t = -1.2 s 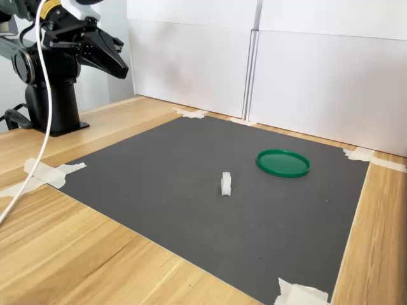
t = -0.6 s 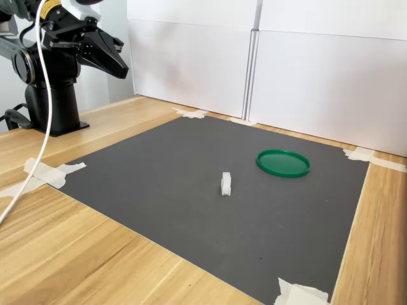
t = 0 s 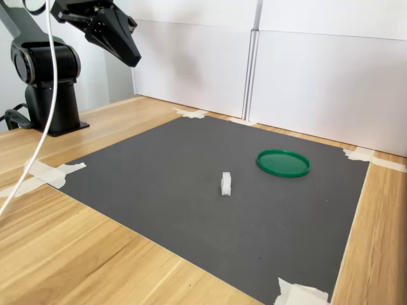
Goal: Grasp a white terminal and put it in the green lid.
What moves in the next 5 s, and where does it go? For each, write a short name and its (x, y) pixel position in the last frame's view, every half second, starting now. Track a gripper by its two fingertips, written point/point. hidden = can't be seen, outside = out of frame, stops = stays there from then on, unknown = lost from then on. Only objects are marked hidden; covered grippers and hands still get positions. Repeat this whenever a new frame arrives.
white terminal block: (226, 184) (226, 184) (226, 184) (226, 184) (226, 184) (226, 184) (226, 184) (226, 184) (257, 142) (282, 129) (285, 146)
black robot gripper: (135, 63)/(138, 61) (170, 74)/(174, 72) (199, 98)/(204, 95) (223, 102)/(214, 95) (230, 139)/(216, 125) (235, 170)/(220, 153) (233, 192)/(219, 171) (229, 194)/(221, 178) (261, 149)/(251, 141) (287, 134)/(274, 128) (291, 152)/(277, 145)

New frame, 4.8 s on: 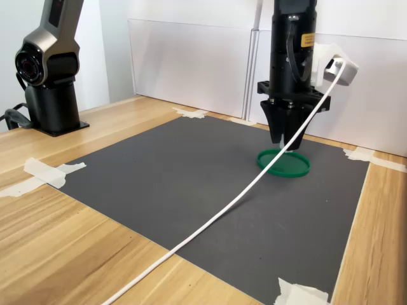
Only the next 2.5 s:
white terminal block: (286, 144) (284, 149) (283, 154) stops
black robot gripper: (292, 149)/(278, 142) (292, 149)/(276, 142) (296, 130)/(279, 123) outside outside (82, 13)/(85, 12)

